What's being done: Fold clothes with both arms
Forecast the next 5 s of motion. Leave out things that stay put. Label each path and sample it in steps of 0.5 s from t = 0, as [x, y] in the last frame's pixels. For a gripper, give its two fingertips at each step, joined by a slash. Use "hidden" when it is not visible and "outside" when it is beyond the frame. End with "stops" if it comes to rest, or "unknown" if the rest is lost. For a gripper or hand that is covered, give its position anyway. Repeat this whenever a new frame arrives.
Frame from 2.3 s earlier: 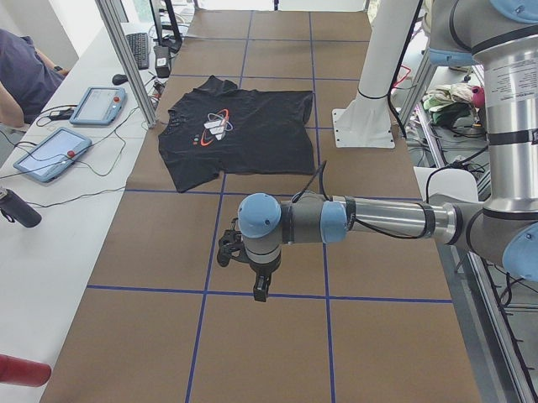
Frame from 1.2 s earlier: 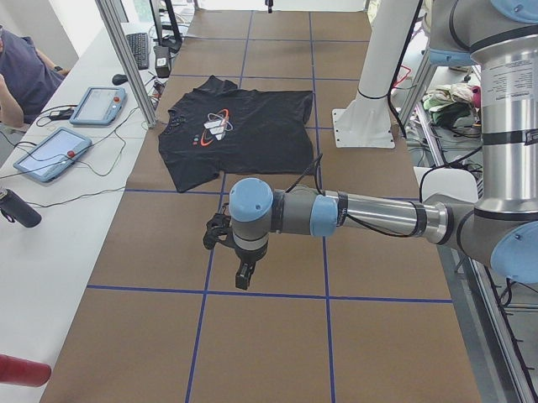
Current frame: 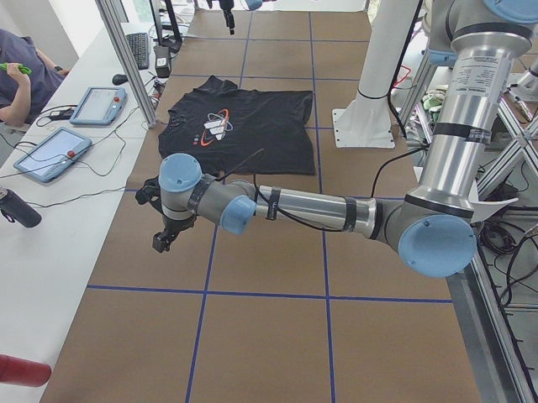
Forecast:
robot's left gripper: [167, 248]/[190, 226] [174, 230]/[192, 210] [179, 227]/[197, 207] stops
robot's right gripper: [232, 33]/[229, 26] [217, 53]/[216, 46] [209, 72]/[209, 64] [210, 78]/[209, 71] [212, 78]/[211, 73] [210, 76]/[210, 76] [206, 74]/[206, 74] [204, 78]/[204, 78] [202, 94]/[202, 94] [201, 99]/[201, 99] [201, 101]/[201, 100]

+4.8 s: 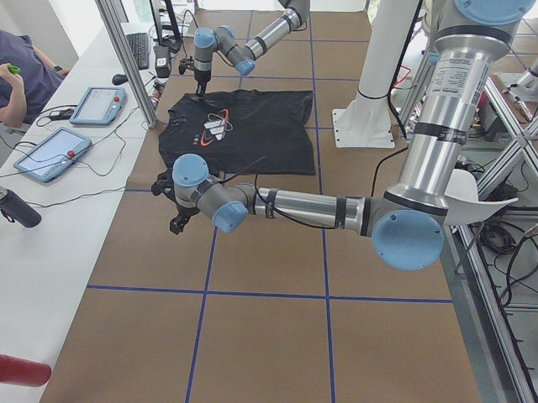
robot's left gripper: [181, 229]/[198, 208] [182, 227]/[199, 207] [180, 212]/[194, 192] [179, 203]/[188, 183] [179, 195]/[185, 177] [175, 197]/[179, 180] [178, 195]/[182, 184] [179, 191]/[180, 188] [177, 182]/[178, 182] [183, 164]/[183, 163] [198, 141]/[198, 140]
robot's right gripper: [201, 100]/[201, 100] [200, 102]/[201, 99] [195, 97]/[200, 87] [199, 85]/[202, 75] [212, 68]/[212, 59] stops

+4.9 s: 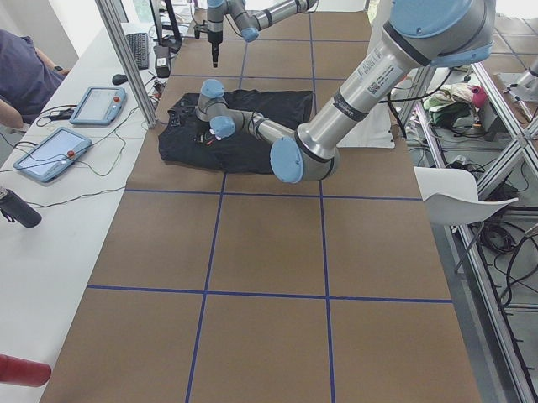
robot's left gripper: [197, 144]/[197, 144] [198, 135]/[198, 135] [198, 133]/[198, 126] [214, 135]/[215, 118] [242, 148]/[244, 129] [276, 163]/[277, 144] [301, 167]/[301, 149] [307, 174]/[306, 156] [310, 176]/[309, 159] [310, 171]/[310, 165] [310, 167]/[310, 167]
robot's right gripper: [215, 66]/[215, 57] [215, 67]/[215, 58] [216, 67]/[215, 58] [223, 68]/[223, 59] [253, 72]/[254, 64] [283, 72]/[283, 64] [291, 71]/[292, 63] stops

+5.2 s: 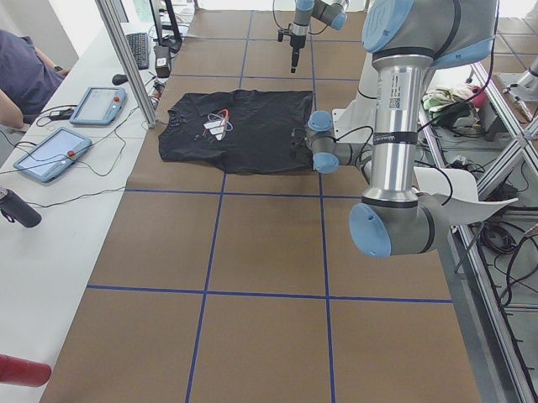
black printed T-shirt: [239, 132] [239, 132] [239, 132] [239, 132] [239, 132] [240, 132] [240, 131] [246, 129] [257, 126] [259, 125] [253, 127]
robot's left gripper: [311, 167]/[311, 167] [311, 167]/[311, 166] [311, 166]/[311, 165] [312, 166]/[312, 165] [313, 165]/[313, 164] [313, 164]/[313, 164] [313, 164]/[313, 163] [316, 158]/[316, 157] [329, 142]/[329, 142] [335, 133]/[335, 132] [296, 139]/[296, 138]
robot's right gripper: [292, 72]/[292, 64] [297, 81]/[299, 73] [304, 90]/[305, 82] [306, 94]/[307, 86] [307, 95]/[308, 89] [307, 94]/[307, 91] [307, 91]/[307, 91] [311, 85]/[311, 85] [323, 69]/[323, 69] [328, 60]/[328, 60] [309, 61]/[309, 61]

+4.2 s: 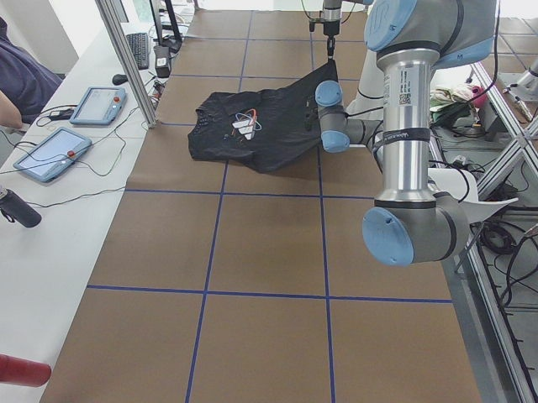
black printed T-shirt: [261, 124] [256, 126] [251, 128] [245, 129] [240, 128] [238, 128] [236, 128] [233, 128] [232, 129] stops
robot's left gripper: [336, 134]/[336, 134] [320, 135]/[320, 135] [279, 139]/[279, 139] [256, 138]/[256, 138] [238, 134]/[238, 134] [216, 136]/[216, 136] [204, 141]/[204, 141] [195, 151]/[195, 150] [195, 163]/[195, 163] [192, 163]/[195, 156] [197, 164]/[205, 148]
robot's right gripper: [329, 63]/[329, 63] [322, 59]/[322, 59] [296, 62]/[296, 62] [276, 55]/[276, 54] [256, 56]/[256, 56] [240, 59]/[240, 58] [231, 61]/[231, 61] [225, 67]/[226, 67] [224, 71]/[224, 71] [222, 72]/[223, 70] [220, 71]/[225, 63]

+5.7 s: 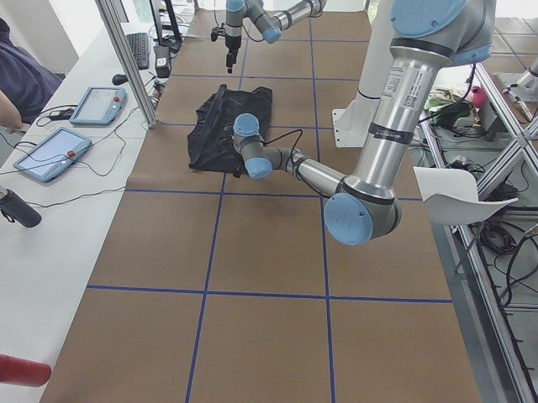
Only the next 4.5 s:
black printed T-shirt: [230, 131] [230, 131] [230, 131] [230, 133] [229, 141] [224, 148] [215, 154] [207, 160] stops
robot's left gripper: [238, 175]/[245, 157] [256, 177]/[261, 159] [258, 175]/[261, 163] [260, 168]/[260, 168] [253, 176]/[253, 175] [216, 200]/[216, 199] [172, 202]/[173, 201] [160, 200]/[165, 195] [166, 206]/[180, 190] [169, 206]/[182, 190]
robot's right gripper: [229, 72]/[233, 63] [231, 72]/[235, 63] [231, 72]/[235, 63] [232, 72]/[235, 64] [233, 74]/[236, 65] [234, 75]/[237, 66] [236, 77]/[239, 68] [239, 83]/[241, 74] [232, 99]/[236, 90] [234, 118]/[239, 110]

